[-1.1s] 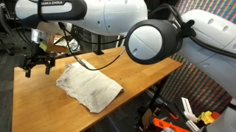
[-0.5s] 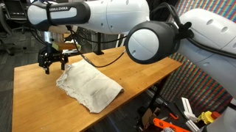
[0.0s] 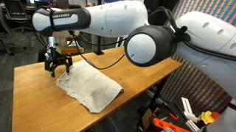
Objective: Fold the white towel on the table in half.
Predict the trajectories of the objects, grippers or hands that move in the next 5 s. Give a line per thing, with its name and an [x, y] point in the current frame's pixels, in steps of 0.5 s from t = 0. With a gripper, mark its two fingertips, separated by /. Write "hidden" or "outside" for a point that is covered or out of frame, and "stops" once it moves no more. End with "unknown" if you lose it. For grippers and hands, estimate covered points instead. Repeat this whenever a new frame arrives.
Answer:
gripper: [68, 73]/[55, 77] [69, 76]/[56, 80] [65, 78]/[50, 82] [49, 82]/[31, 83] [42, 77]/[23, 77] [43, 81]/[24, 82] [49, 73]/[32, 72] [62, 65]/[48, 65] [78, 69]/[65, 69] [85, 70]/[73, 70] [85, 68]/[74, 68]

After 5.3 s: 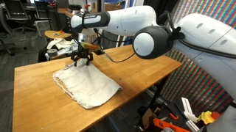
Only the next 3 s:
gripper: [87, 66]/[76, 67] [89, 65]/[79, 66] [89, 66]/[78, 66] [88, 60]/[77, 59] [94, 45]/[83, 44] [107, 45]/[97, 43] [116, 47]/[107, 46]

